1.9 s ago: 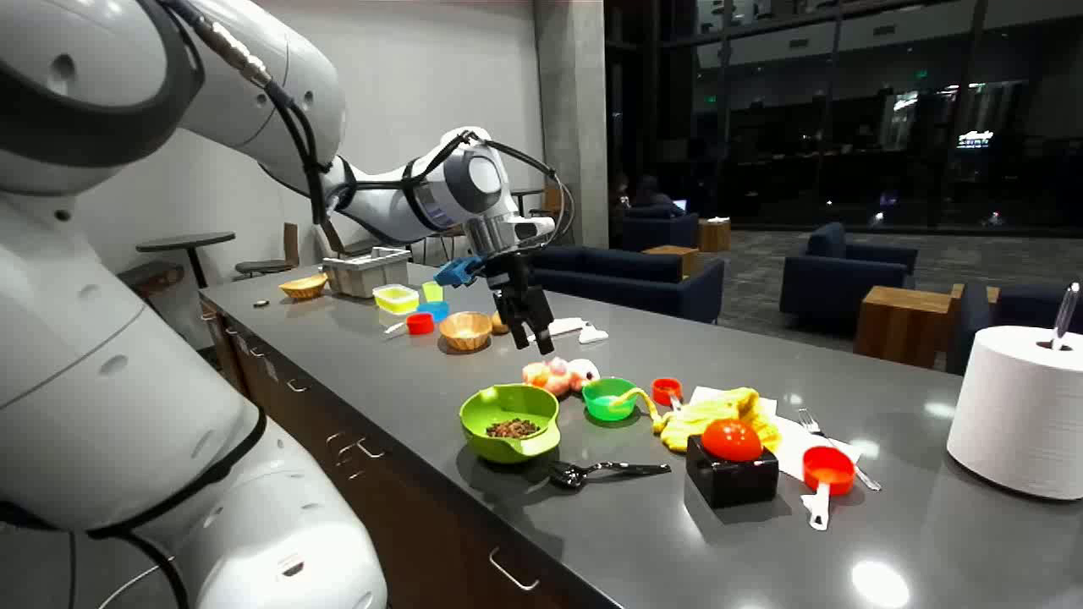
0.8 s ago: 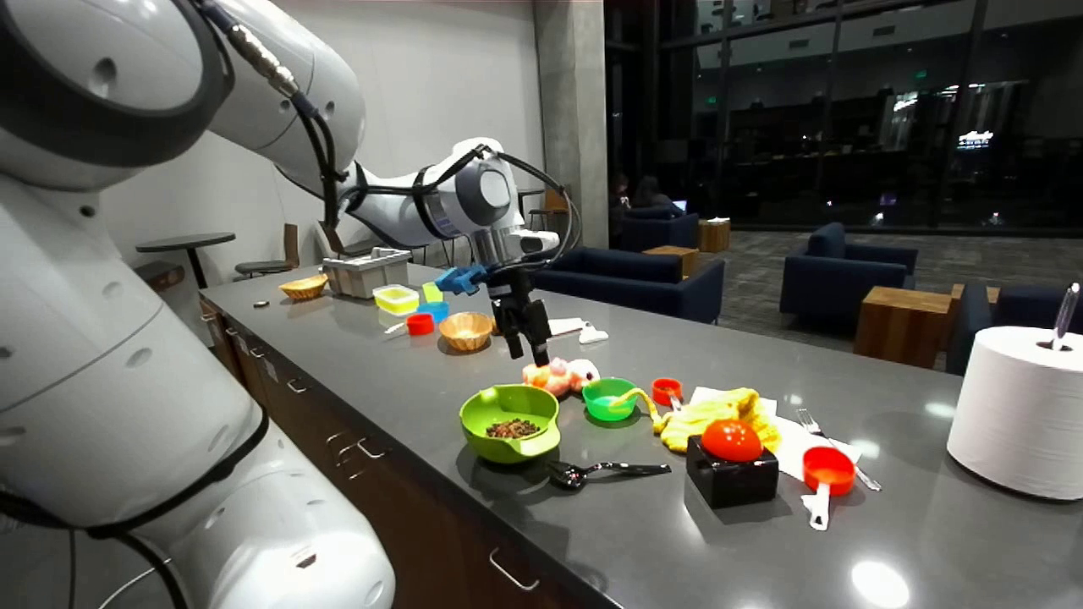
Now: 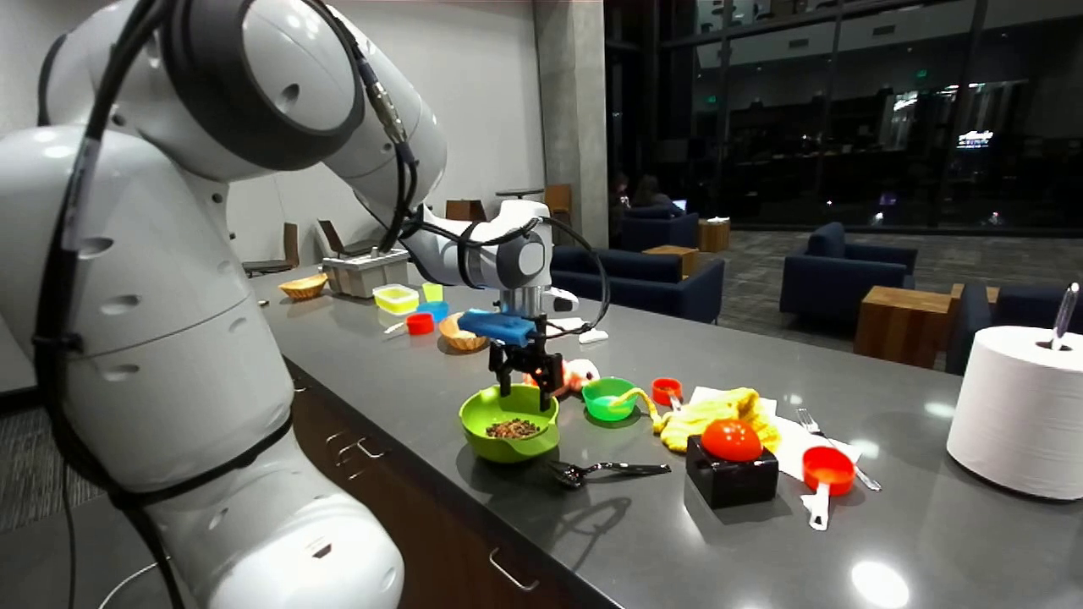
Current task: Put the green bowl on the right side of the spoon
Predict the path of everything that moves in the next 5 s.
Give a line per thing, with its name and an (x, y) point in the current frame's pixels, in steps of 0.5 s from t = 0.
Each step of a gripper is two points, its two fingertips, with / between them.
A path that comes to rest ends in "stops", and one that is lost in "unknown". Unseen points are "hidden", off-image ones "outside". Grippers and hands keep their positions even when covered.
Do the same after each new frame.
light green bowl with beans: (509, 423) (509, 423) (509, 423) (509, 423) (509, 423) (509, 423) (514, 422) (513, 419) (520, 408) (546, 399) (584, 398)
gripper: (544, 409)/(508, 396) (550, 402)/(508, 395) (557, 402)/(515, 399) (563, 406)/(520, 402) (579, 410)/(536, 404) (581, 432)/(539, 420) (566, 451)/(546, 442) (555, 439)/(548, 436) (558, 426)/(554, 424) (589, 409)/(585, 407) (632, 423)/(627, 419)

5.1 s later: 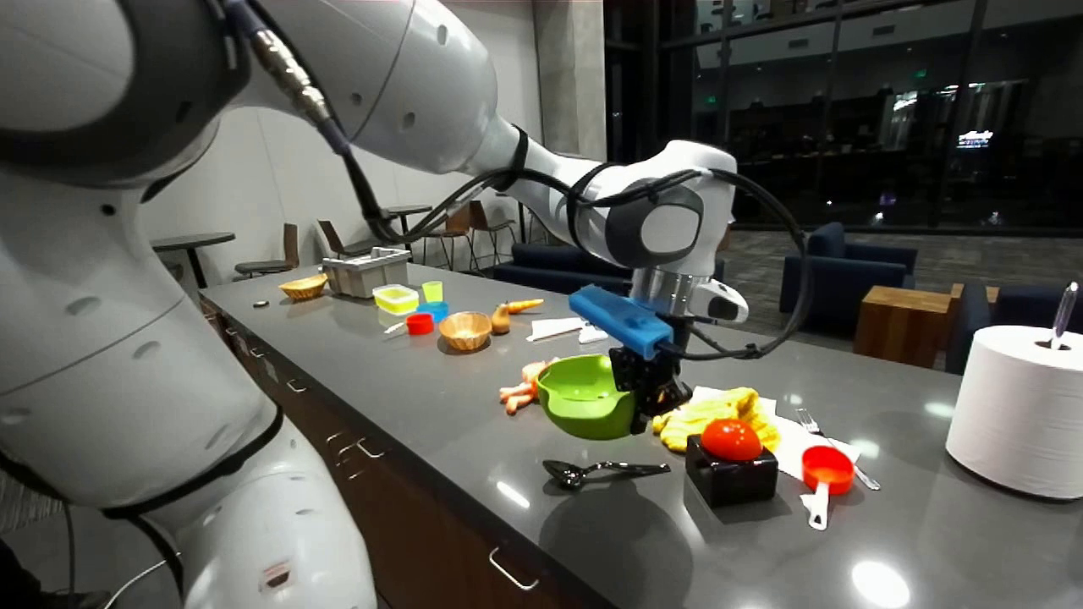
light green bowl with beans: (589, 398) (602, 442) (618, 486) (649, 525) (661, 544) stops
gripper: (636, 431)/(631, 427) (644, 505)/(640, 498) (650, 552)/(647, 543) (678, 573)/(677, 564) (682, 604)/(681, 595) outside outside/(676, 591) outside/(677, 568) (699, 574)/(663, 511) (628, 406)/(588, 381) (584, 366)/(543, 354)

